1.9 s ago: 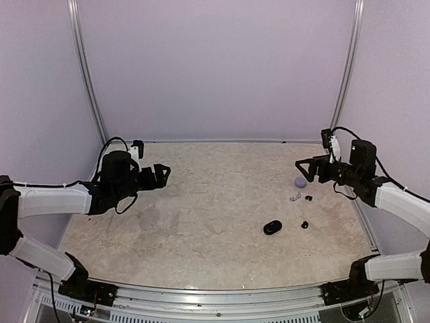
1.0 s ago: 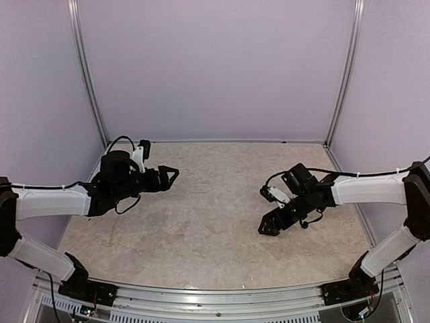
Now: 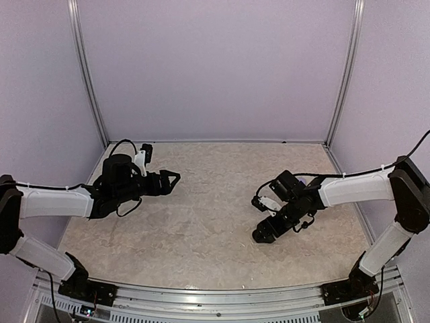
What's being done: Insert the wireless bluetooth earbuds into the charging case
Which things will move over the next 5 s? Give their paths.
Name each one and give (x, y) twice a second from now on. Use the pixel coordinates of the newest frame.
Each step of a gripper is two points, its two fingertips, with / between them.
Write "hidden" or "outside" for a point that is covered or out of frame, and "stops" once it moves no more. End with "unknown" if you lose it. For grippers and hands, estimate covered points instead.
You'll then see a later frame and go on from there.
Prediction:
black charging case: (261, 236) (249, 240) (248, 242) (247, 242) (247, 243) (246, 243) (228, 212) (220, 199) (216, 197) (212, 195) (209, 197)
robot's left gripper: (160, 177)/(179, 177) (161, 179)/(180, 180) (161, 185)/(180, 186) (158, 190)/(178, 192) (163, 183)/(185, 184) (164, 202)/(184, 204) (185, 207)/(200, 215) (202, 203)/(216, 210) (207, 204)/(219, 208) (207, 199)/(216, 200) (207, 199)/(212, 200)
robot's right gripper: (256, 240)/(271, 231) (247, 256)/(260, 244) (244, 245)/(259, 235) (237, 241)/(248, 233) (240, 243)/(249, 237) (237, 242)/(245, 236) (220, 212)/(229, 208) (211, 195)/(220, 192) (207, 193)/(217, 191) (203, 192)/(212, 190) (201, 192)/(219, 187)

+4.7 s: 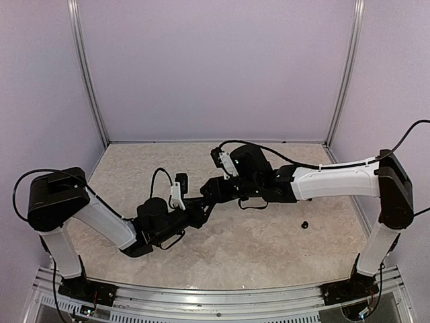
black charging case: (211, 194) (207, 199) (209, 207) (218, 219) (220, 224) (222, 219) (224, 213) (226, 199) (224, 201) (223, 203) (223, 205)
robot's left gripper: (208, 198)/(215, 200) (202, 203)/(206, 205) (205, 208)/(206, 213) (217, 224)/(217, 230) (218, 228)/(218, 234) (217, 217)/(218, 230) (205, 203)/(208, 214) (201, 200)/(204, 217) (218, 202)/(220, 215) (220, 208)/(221, 215) (220, 208)/(221, 215)
robot's right gripper: (201, 191)/(212, 189) (213, 185)/(232, 177) (229, 206)/(233, 189) (227, 227)/(226, 214) (226, 227)/(226, 220) (226, 228)/(225, 222) (227, 225)/(227, 219) (234, 200)/(234, 193) (231, 204)/(230, 197) (231, 207)/(230, 198) (231, 211)/(230, 197)

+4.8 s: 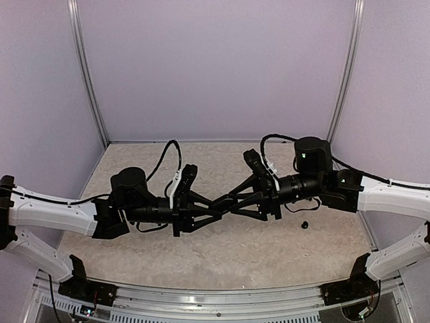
black charging case: (222, 205) (223, 205) (223, 205) (224, 205) (223, 203) (224, 196) (226, 180) stops
robot's left gripper: (220, 208)/(221, 215) (220, 208)/(221, 214) (221, 209)/(222, 216) (218, 201)/(221, 214) (206, 185)/(209, 194) (192, 187)/(195, 200) (213, 188)/(214, 204) (222, 184)/(223, 196) (223, 182)/(224, 193) (221, 181)/(222, 189) (224, 180)/(225, 192)
robot's right gripper: (231, 210)/(230, 196) (229, 211)/(229, 200) (229, 210)/(229, 202) (230, 210)/(229, 204) (230, 211)/(229, 204) (233, 201)/(233, 195) (233, 187)/(233, 180) stops

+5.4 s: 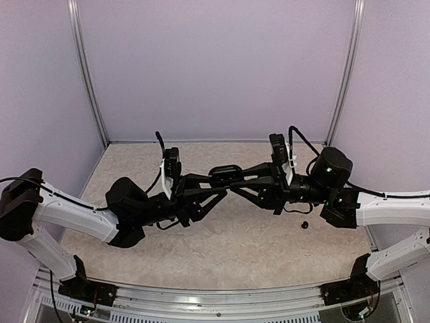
black charging case: (226, 177) (226, 178) (226, 181) (222, 194) (220, 206) (211, 205) (210, 203) (208, 202) (206, 201) stops
robot's left gripper: (225, 181)/(225, 191) (224, 182)/(225, 189) (223, 185)/(223, 192) (217, 198)/(218, 207) (213, 208)/(214, 216) (205, 209)/(206, 216) (205, 206)/(206, 212) (203, 205)/(204, 211) stops
robot's right gripper: (232, 186)/(231, 179) (232, 187)/(231, 180) (236, 196)/(235, 176) (238, 205)/(237, 181) (252, 188)/(258, 173) (292, 202)/(304, 203) (307, 215)/(315, 218) (307, 220)/(312, 222) (308, 223)/(312, 224) (305, 222)/(311, 224) (303, 220)/(306, 221)

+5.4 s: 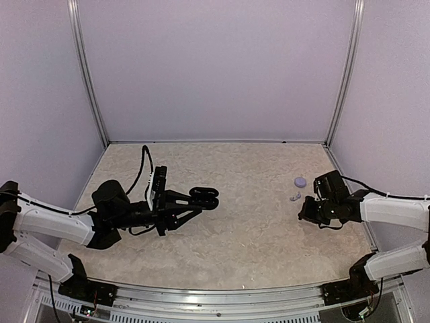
black charging case: (204, 199) (200, 202) (203, 218) (209, 226) (212, 226) (212, 224) (212, 224) (212, 225) (211, 223) (210, 219) (210, 219)
black earbud: (300, 217) (285, 184) (261, 190) (234, 219) (220, 225) (217, 224) (215, 224) (214, 226) hidden hidden hidden
robot's left gripper: (200, 201)/(200, 208) (196, 208)/(196, 214) (199, 221)/(198, 230) (204, 228)/(203, 237) (207, 227)/(206, 235) (207, 225)/(206, 233) (208, 225)/(207, 234) (207, 226)/(206, 234) (206, 224)/(205, 232) (206, 220)/(205, 229) (206, 220)/(205, 229)
robot's right gripper: (302, 213)/(303, 213) (287, 178)/(287, 178) (266, 185)/(266, 184) (233, 224)/(232, 223) (222, 225)/(222, 224) (222, 226)/(222, 225) (219, 225)/(219, 225) (218, 227)/(218, 227) (218, 232)/(217, 224) (219, 231)/(218, 218) (221, 224)/(220, 219)

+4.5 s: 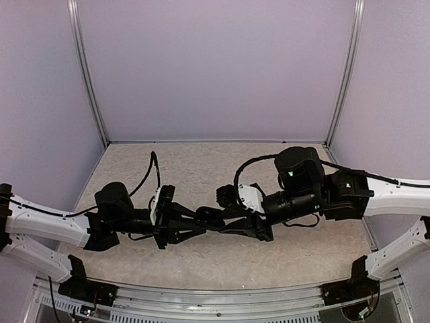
black charging case: (210, 219) (210, 219) (210, 219) (209, 213) (206, 208) (205, 208) (205, 209) stops
black earbud: hidden hidden hidden hidden (308, 198) (308, 198) (308, 198) (308, 198) (308, 198) (308, 198) (299, 200)
robot's left gripper: (206, 220)/(205, 229) (206, 220)/(205, 229) (206, 220)/(205, 228) (205, 215)/(204, 223) (202, 209)/(202, 217) (201, 210)/(201, 218) (201, 210)/(200, 218) (200, 212)/(200, 220) stops
robot's right gripper: (219, 231)/(218, 218) (221, 224)/(220, 219) (220, 221)/(220, 221) (225, 224)/(225, 214) (287, 172)/(293, 170) (309, 191)/(314, 191) (311, 191)/(315, 191) (312, 194)/(317, 194) (310, 195)/(314, 195) (309, 197)/(312, 197) (298, 202)/(302, 202)

